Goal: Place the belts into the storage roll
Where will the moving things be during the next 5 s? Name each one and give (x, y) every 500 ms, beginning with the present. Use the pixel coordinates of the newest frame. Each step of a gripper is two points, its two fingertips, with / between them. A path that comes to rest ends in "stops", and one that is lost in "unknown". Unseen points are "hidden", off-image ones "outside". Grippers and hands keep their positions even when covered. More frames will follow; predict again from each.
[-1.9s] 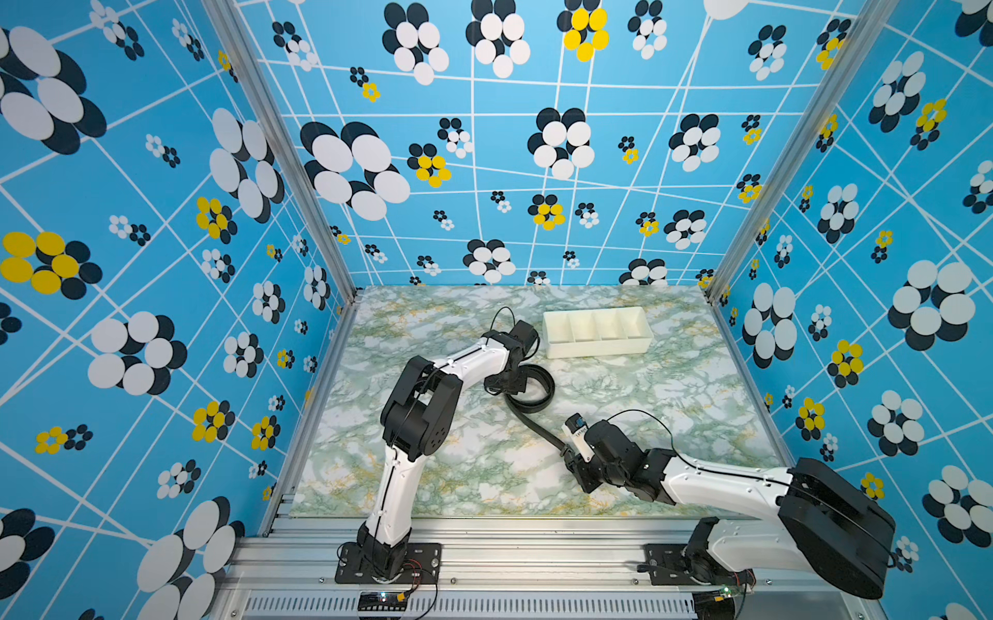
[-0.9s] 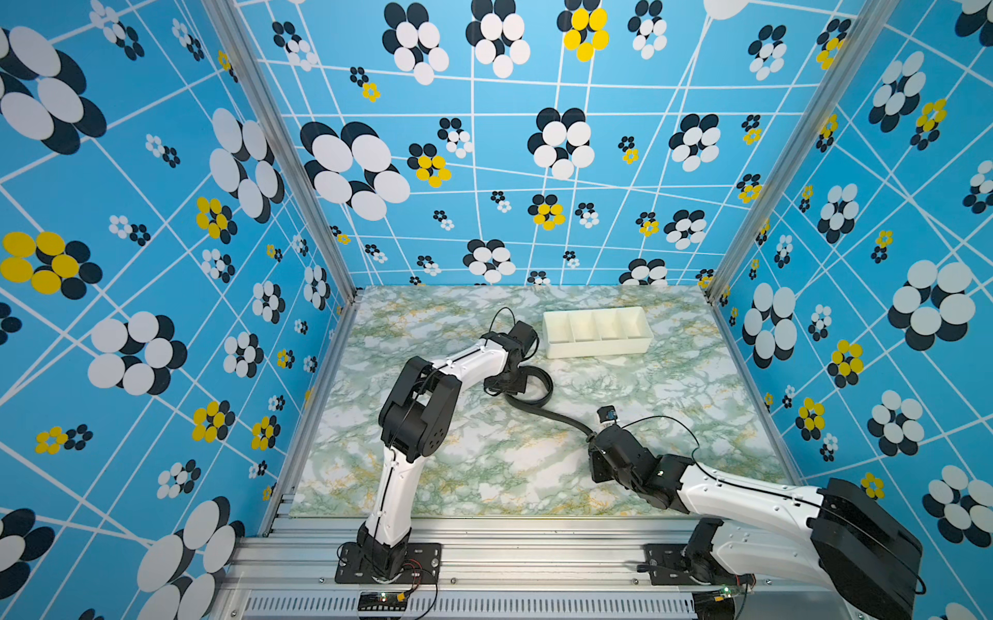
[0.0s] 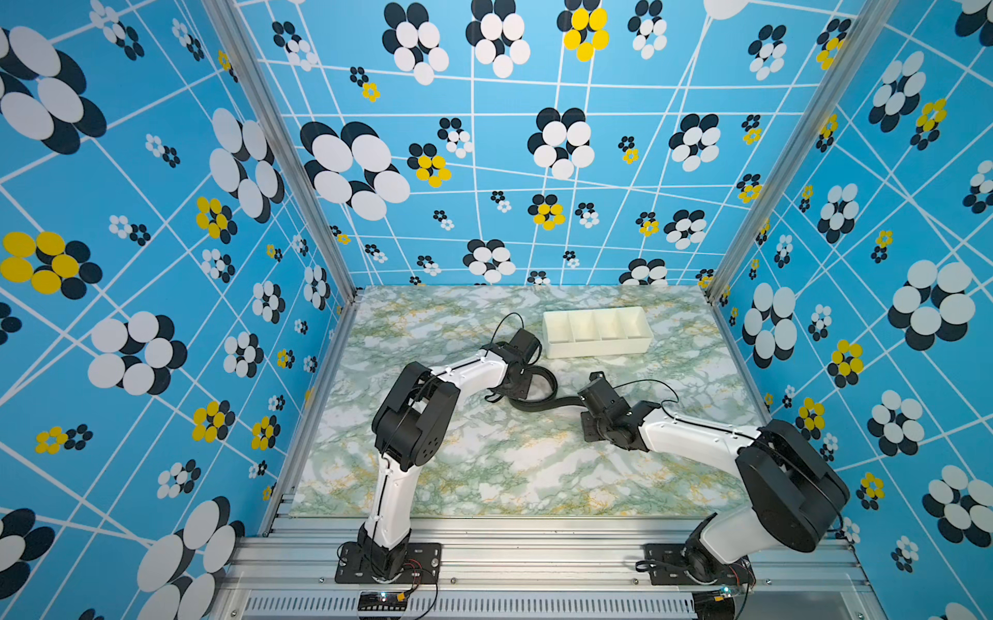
black belt: (543, 392) (540, 398) (540, 399) (540, 402) (545, 413) stops
robot's left gripper: (510, 391)/(515, 393) (511, 397)/(516, 399) (512, 397)/(516, 399) (512, 397)/(517, 399) (519, 410)/(524, 413) (522, 412)/(527, 414) (522, 412)/(527, 414) (523, 412)/(528, 415) (526, 414)/(530, 416) (525, 413)/(532, 417) (515, 422)/(531, 428)
robot's right gripper: (593, 422)/(598, 421) (591, 412)/(608, 410) (588, 399)/(609, 396) (585, 393)/(614, 388) (580, 391)/(607, 392) (581, 399)/(605, 409) (561, 397)/(581, 408) (556, 400)/(568, 404) (552, 406)/(570, 408) stops

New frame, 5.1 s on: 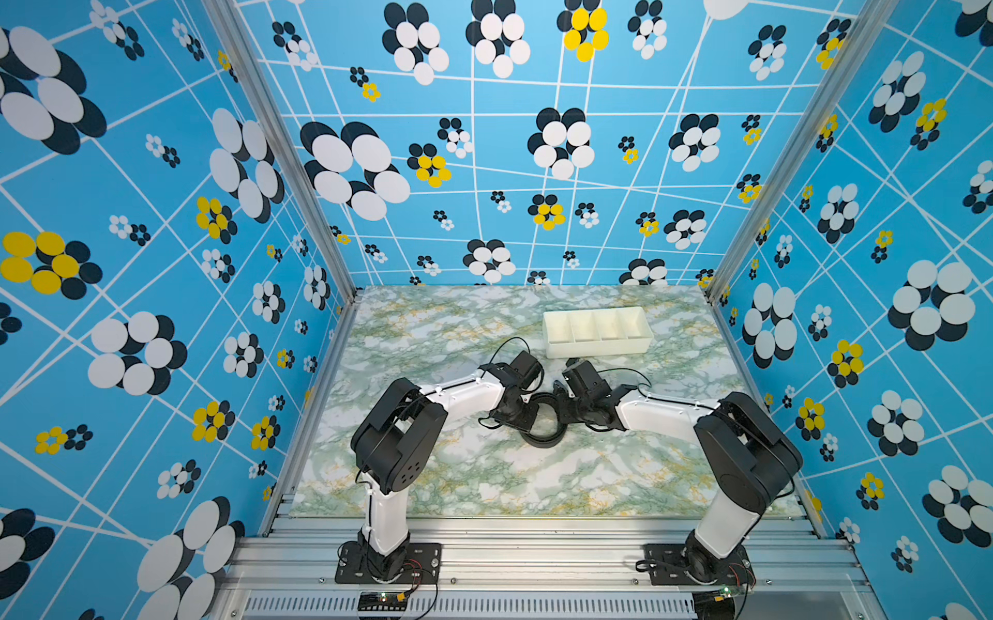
black belt: (543, 419) (543, 419) (541, 419) (536, 416) (532, 411) (526, 419) (520, 420) (512, 411) (509, 390) (509, 375) (519, 376)
robot's left gripper: (515, 422)/(531, 428) (514, 421)/(529, 424) (516, 420)/(525, 422) (515, 418)/(519, 418) (508, 409)/(512, 410) (499, 410)/(504, 411) (493, 406)/(497, 407) (484, 414)/(489, 416) (489, 381)/(494, 382) (485, 343)/(489, 346) (506, 330)/(509, 335)
robot's right gripper: (558, 409)/(567, 409) (557, 409)/(566, 408) (556, 409)/(565, 408) (553, 409)/(562, 407) (550, 406)/(560, 404) (554, 408)/(576, 401) (570, 420)/(591, 407) (552, 448)/(573, 422) (547, 440)/(568, 414) (566, 410)/(595, 389) (559, 411)/(584, 388)

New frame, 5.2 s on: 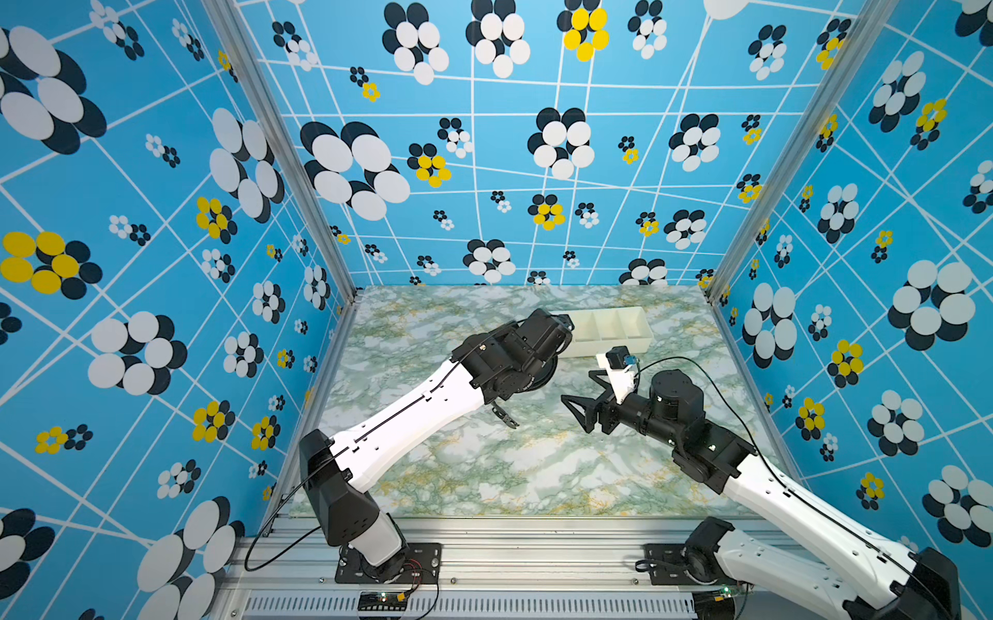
black belt: (523, 377) (532, 391) (545, 401) (550, 398) (555, 398) (546, 403) (532, 410) (520, 420) (519, 427) stops
robot's left gripper: (510, 337)/(513, 342) (521, 354)/(524, 359) (535, 366)/(537, 370) (542, 361)/(545, 365) (546, 361)/(549, 365) (537, 369)/(540, 372) (513, 389)/(516, 392) (501, 401)/(504, 404) (497, 411)/(501, 414) (499, 417)/(503, 419) (497, 420)/(501, 422)
robot's right gripper: (563, 397)/(588, 375) (556, 386)/(583, 370) (561, 372)/(582, 363) (569, 367)/(582, 363) (575, 366)/(580, 365) (569, 371)/(586, 367) (560, 384)/(578, 380) (544, 428)/(545, 427) (556, 481)/(556, 481) (555, 479)/(555, 479) (555, 441)/(555, 441)

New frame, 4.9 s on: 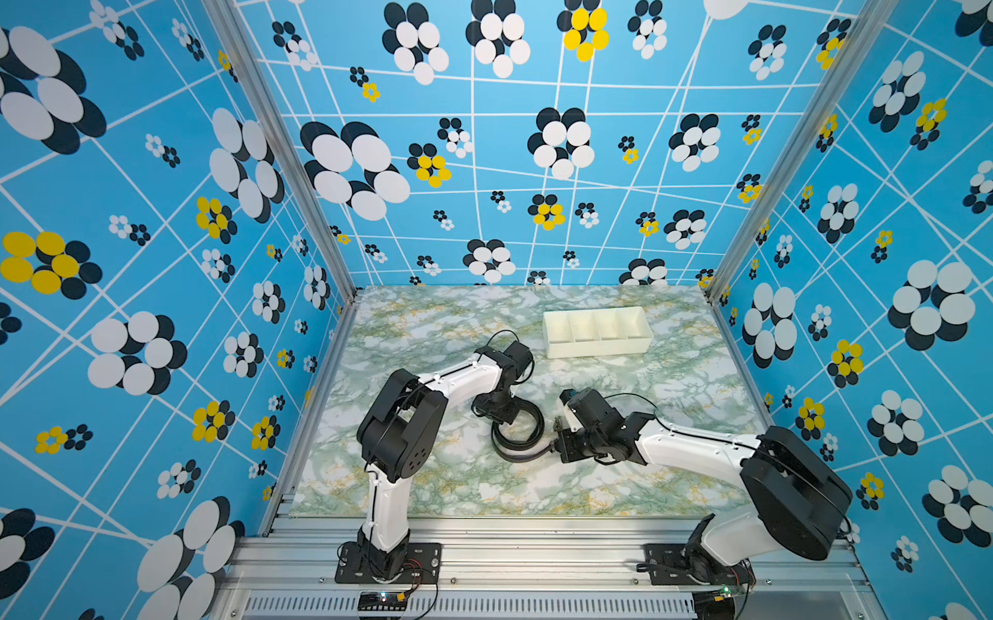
robot's right gripper: (557, 447)/(557, 447) (550, 427)/(550, 427) (548, 410)/(563, 407) (565, 433)/(585, 438) (539, 449)/(562, 460) (542, 440)/(556, 444) (543, 439)/(555, 441) (541, 438)/(558, 442) (543, 436)/(561, 445) (538, 437)/(555, 445) (544, 439)/(552, 442)

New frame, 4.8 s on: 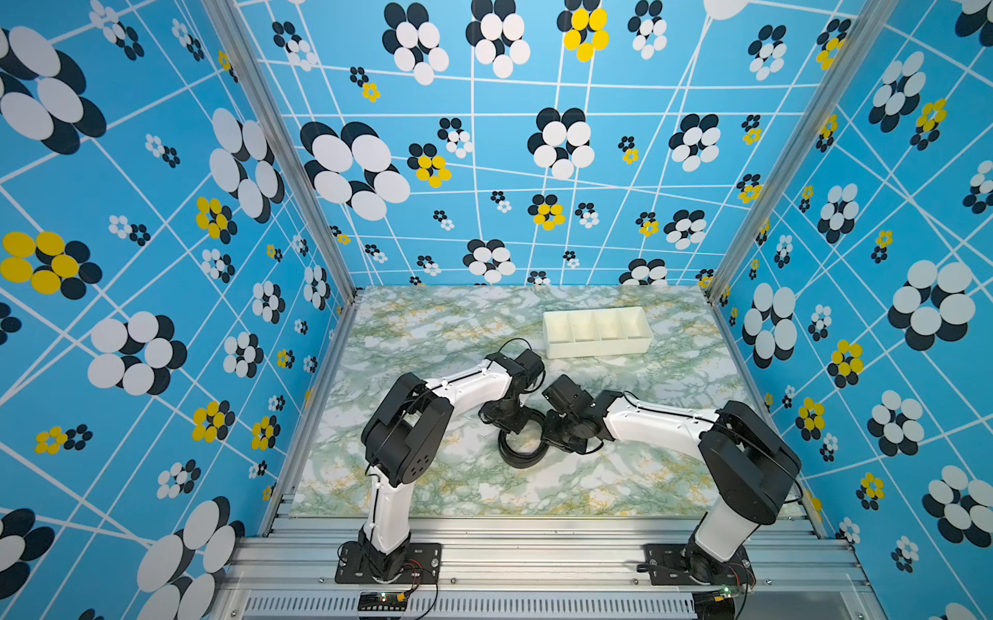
black belt: (524, 437) (522, 436) (519, 431) (522, 432) (532, 414) (541, 347) (542, 309) (548, 308) (551, 313) stops
robot's left gripper: (506, 429)/(510, 431) (504, 429)/(508, 431) (499, 419)/(503, 421) (507, 411)/(521, 414) (488, 393)/(506, 392) (484, 392)/(502, 390) (507, 348)/(522, 345) (516, 316)/(529, 312) (525, 315)/(537, 310) (531, 318)/(544, 314) (530, 324)/(543, 320)
robot's right gripper: (545, 439)/(551, 442) (541, 438)/(551, 442) (535, 433)/(544, 435) (542, 433)/(551, 434) (548, 421)/(557, 422) (566, 358)/(574, 362) (552, 299)/(556, 303) (559, 313)/(564, 316) (559, 319)/(564, 322) stops

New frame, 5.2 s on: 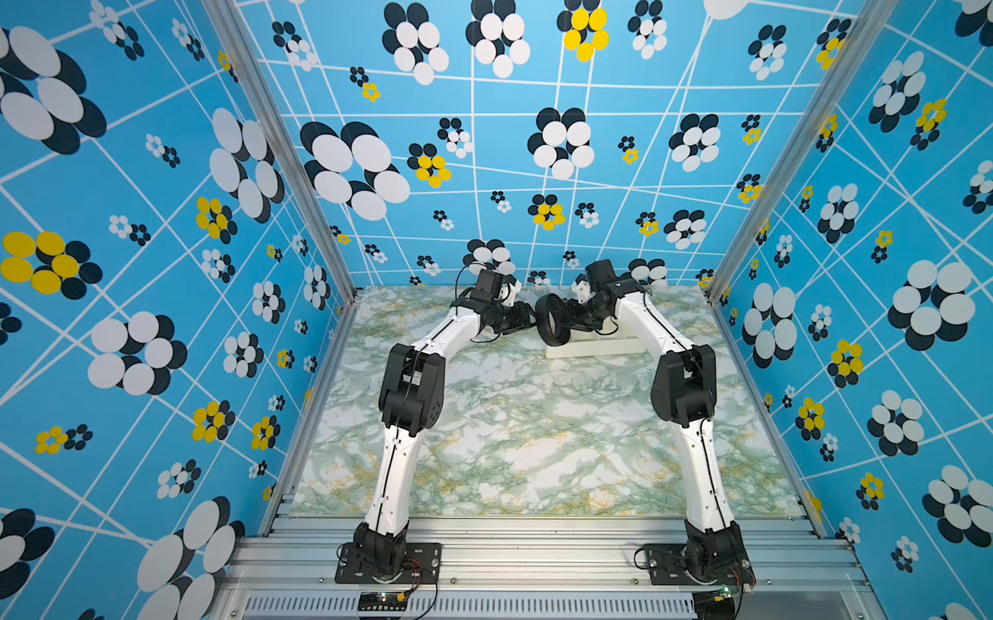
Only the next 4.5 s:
robot's left gripper: (529, 324)/(542, 320) (528, 326)/(541, 322) (532, 326)/(544, 323) (535, 326)/(547, 322) (537, 331)/(548, 327) (544, 324)/(555, 321) (547, 322)/(559, 319) (548, 321)/(559, 317) (548, 322)/(560, 319) (554, 327)/(565, 323)
robot's right gripper: (560, 324)/(567, 326) (557, 326)/(567, 328) (543, 341)/(562, 342) (547, 341)/(561, 342) (554, 339)/(559, 340) (553, 333)/(566, 338) (554, 331)/(569, 337) (557, 327)/(575, 333) (562, 325)/(582, 331) (579, 322)/(603, 326)

